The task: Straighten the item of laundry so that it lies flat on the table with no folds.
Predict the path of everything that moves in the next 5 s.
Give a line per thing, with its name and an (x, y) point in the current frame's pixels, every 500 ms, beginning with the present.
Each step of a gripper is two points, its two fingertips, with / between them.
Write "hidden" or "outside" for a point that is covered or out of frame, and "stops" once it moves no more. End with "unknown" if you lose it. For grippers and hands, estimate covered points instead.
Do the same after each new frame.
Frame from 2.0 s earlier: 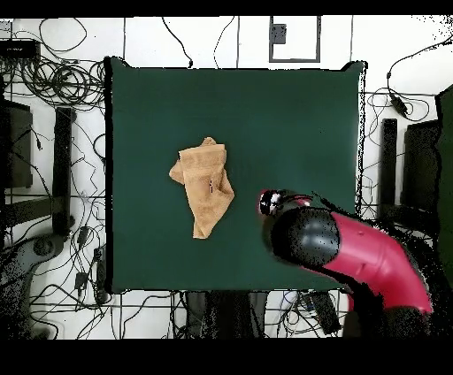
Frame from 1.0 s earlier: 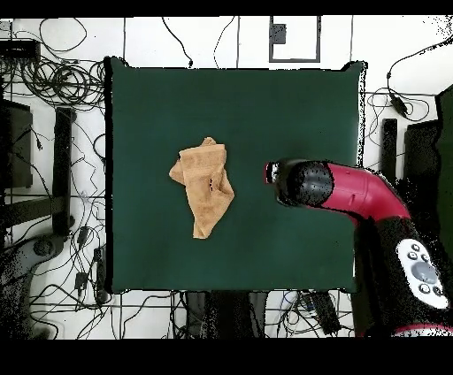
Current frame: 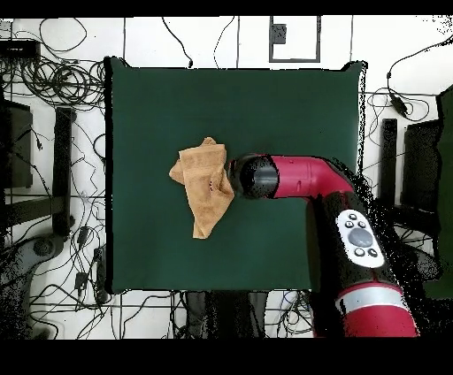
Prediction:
gripper: (246, 164)/(260, 162) (230, 163)/(244, 160) (227, 162)/(241, 160) (224, 162)/(238, 160) (219, 153)/(232, 152) (210, 146)/(224, 146) (208, 145)/(222, 145) (207, 147)/(221, 147) (211, 148)/(224, 148) (213, 145)/(226, 146) (217, 143)/(230, 143)

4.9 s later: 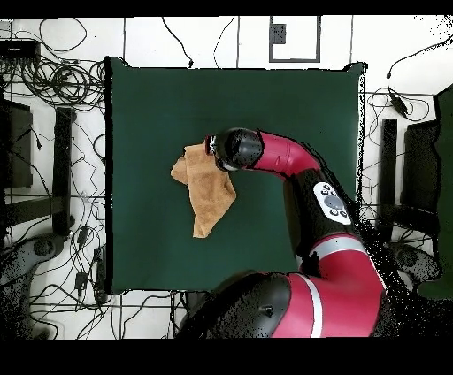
tan towel: (207, 183) (207, 183) (207, 183) (207, 183) (206, 183) (205, 187) (205, 188) (205, 189) (205, 192) (204, 195) (204, 195)
gripper: (215, 144)/(228, 145) (222, 138)/(235, 138) (227, 137)/(241, 137) (222, 135)/(234, 136) (216, 138)/(229, 139) (213, 143)/(226, 144) (213, 143)/(225, 143) (213, 143)/(225, 144) (211, 147)/(223, 148) (209, 151)/(222, 153) (209, 151)/(222, 153)

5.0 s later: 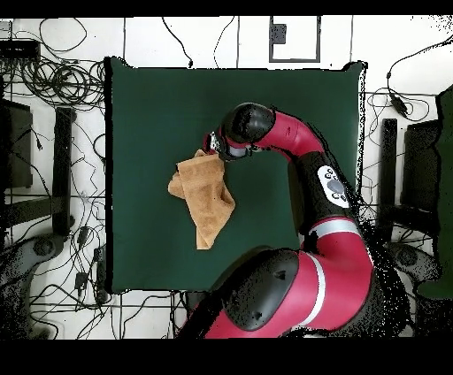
gripper: (209, 151)/(222, 153) (209, 152)/(221, 154) (214, 155)/(227, 156) (220, 152)/(233, 152) (220, 150)/(234, 151) (218, 151)/(231, 151) (213, 151)/(227, 151) (213, 151)/(226, 151) (211, 156)/(224, 156) (210, 161)/(223, 162) (210, 162)/(223, 163)

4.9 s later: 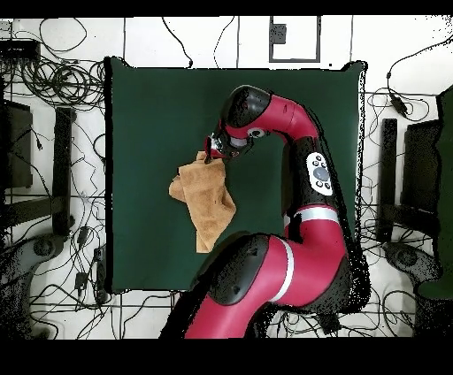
gripper: (210, 162)/(223, 163) (208, 161)/(221, 162) (213, 166)/(226, 166) (228, 160)/(242, 159) (261, 139)/(276, 137) (292, 117)/(307, 116) (277, 120)/(292, 121) (254, 144)/(267, 146) (248, 153)/(260, 155) (245, 153)/(258, 155) (246, 143)/(259, 145)

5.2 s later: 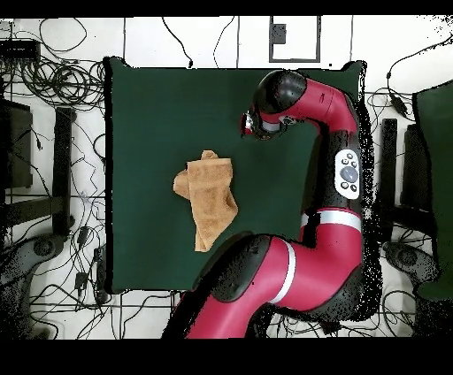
gripper: (248, 134)/(261, 136) (244, 127)/(257, 128) (237, 134)/(250, 136) (227, 146)/(240, 148) (217, 152)/(230, 154) (219, 151)/(232, 152) (225, 153)/(239, 154) stops

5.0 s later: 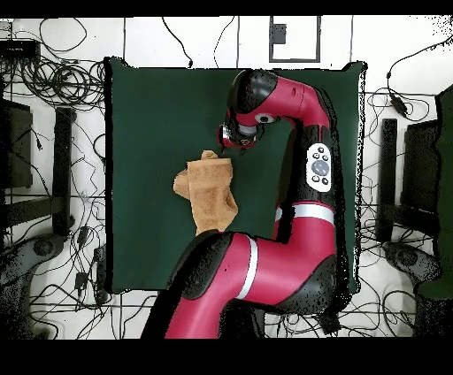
gripper: (227, 153)/(240, 154) (226, 156)/(240, 157) (231, 165)/(244, 166) (236, 169)/(249, 171) (237, 172)/(250, 174) (237, 175)/(250, 177) (235, 176)/(248, 178) (231, 171)/(245, 173) (230, 170)/(243, 172) (228, 170)/(241, 173) (229, 172)/(229, 172)

